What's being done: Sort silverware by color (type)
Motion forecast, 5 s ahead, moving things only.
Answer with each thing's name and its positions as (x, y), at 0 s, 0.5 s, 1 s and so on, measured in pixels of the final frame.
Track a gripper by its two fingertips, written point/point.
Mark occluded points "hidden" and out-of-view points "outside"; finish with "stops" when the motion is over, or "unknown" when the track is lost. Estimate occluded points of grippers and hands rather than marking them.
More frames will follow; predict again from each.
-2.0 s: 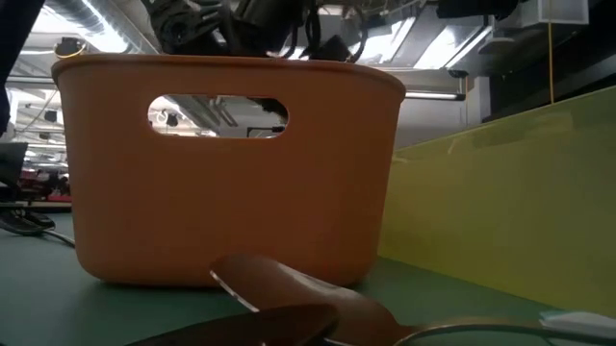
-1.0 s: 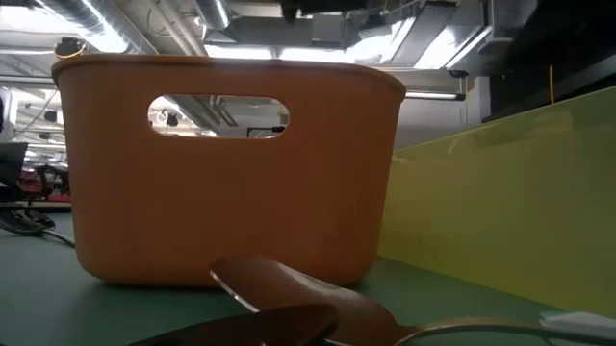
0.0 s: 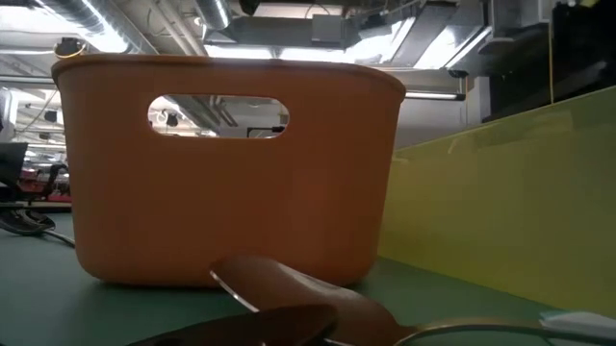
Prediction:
dark slender utensil: hidden hidden hidden hidden hidden hidden hidden hidden hidden (295, 34) (284, 58)
right gripper: outside outside outside outside outside outside outside outside outside (287, 13)/(300, 13) (284, 48)/(297, 49)

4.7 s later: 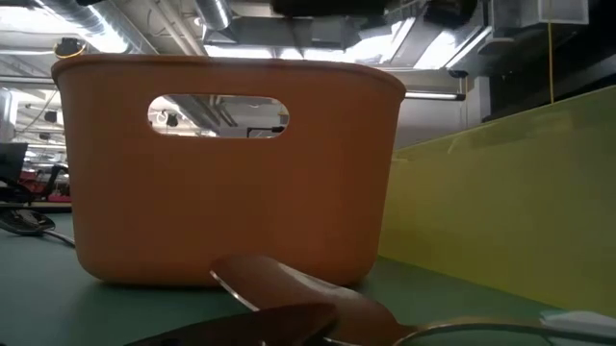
orange plastic basket: (228, 169) (227, 165) (225, 160) (224, 158) (225, 158) (223, 159) (217, 162) (212, 164) stops
dark slender utensil: (295, 34) (276, 74) (257, 115) (245, 139) hidden hidden hidden hidden hidden hidden hidden
left gripper: outside outside outside outside outside outside outside outside outside (38, 174)/(71, 169) (29, 225)/(65, 219)
right gripper: (287, 13)/(300, 13) (282, 71)/(295, 73) (277, 129)/(290, 132) (269, 162)/(283, 169) (255, 160)/(272, 170) (242, 157)/(267, 171) (251, 127)/(284, 140) (288, 87)/(318, 93) (365, 67)/(394, 66) (437, 55)/(465, 48) (491, 75)/(520, 69)

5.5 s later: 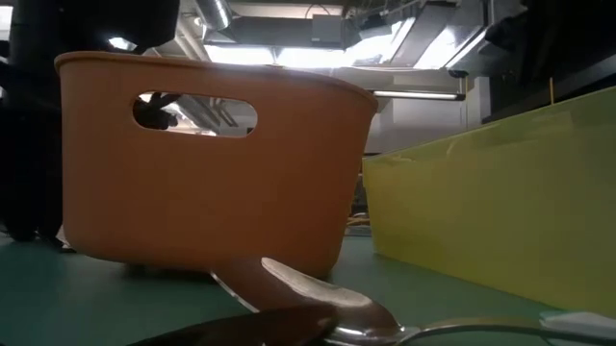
orange plastic basket: (212, 164) (215, 163) (215, 163) (247, 159) (253, 172) stops
dark metal spoon: (40, 235) (43, 234) (21, 207) hidden hidden (256, 27) (252, 86) hidden hidden hidden hidden
left gripper: (21, 241)/(50, 238) (24, 241)/(37, 239) (0, 207)/(3, 204) outside outside (226, 14)/(239, 12) (233, 85)/(245, 82) (244, 136)/(257, 132) (257, 162)/(271, 158) (265, 160)/(281, 153) (267, 116)/(285, 102)
right gripper: (500, 111)/(525, 108) (498, 115)/(520, 113) (496, 115)/(518, 113) (491, 111)/(512, 109) (491, 111)/(512, 109) (491, 111)/(512, 109) (491, 111)/(512, 109) (489, 109)/(511, 107) (487, 106)/(508, 105) stops

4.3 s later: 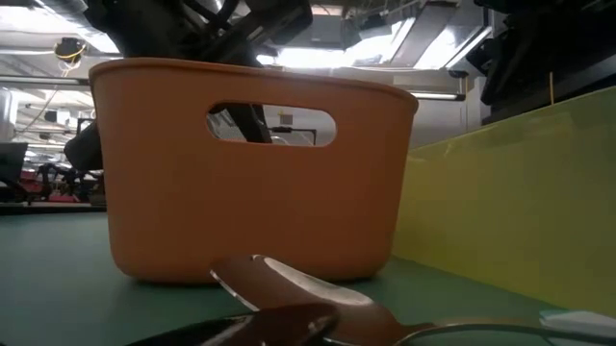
left gripper: (265, 178)/(279, 173) (267, 134)/(283, 122) (269, 90)/(287, 71) (238, 86)/(260, 71) (185, 111)/(212, 104) (148, 146)/(176, 142) (121, 188)/(150, 184) (127, 223)/(156, 218) (126, 233)/(155, 228) (111, 237)/(140, 235) (114, 237)/(135, 235)

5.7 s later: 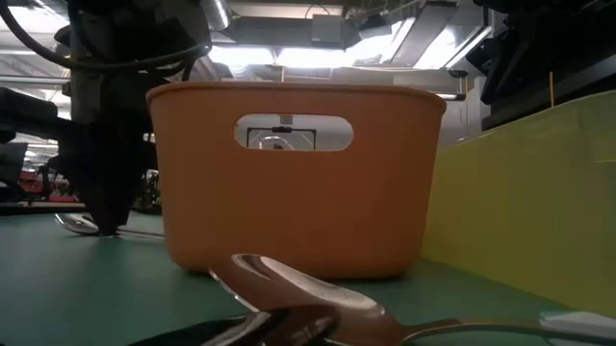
silver spoon: (125, 230) (85, 234) (67, 218) (129, 158) (210, 86) hidden hidden hidden hidden hidden hidden
left gripper: (106, 235)/(116, 233) (62, 238)/(72, 235) (46, 226)/(57, 223) (99, 166)/(110, 164) (171, 96)/(181, 92) outside outside outside outside outside outside
right gripper: (485, 104)/(506, 104) (485, 104)/(506, 104) (485, 104)/(506, 104) (480, 98)/(500, 96) (473, 90)/(492, 86) outside outside outside outside outside outside

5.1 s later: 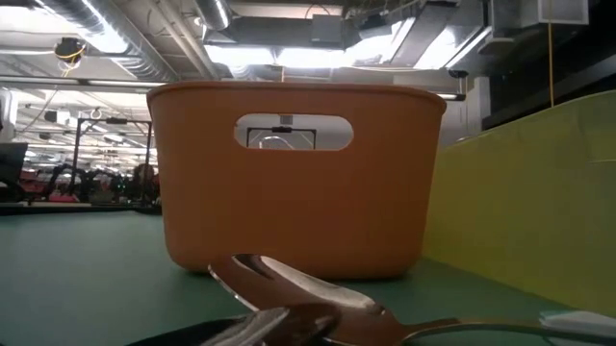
silver spoon: hidden hidden hidden (442, 12) (500, 65) (500, 112) (515, 163) (515, 164) (515, 168) hidden hidden
right gripper: outside outside outside (435, 27)/(449, 27) (460, 94)/(479, 91) (505, 132)/(519, 130) (525, 178)/(539, 176) (524, 178)/(539, 176) (517, 177)/(541, 175) (513, 172)/(546, 170) (510, 161)/(549, 160)

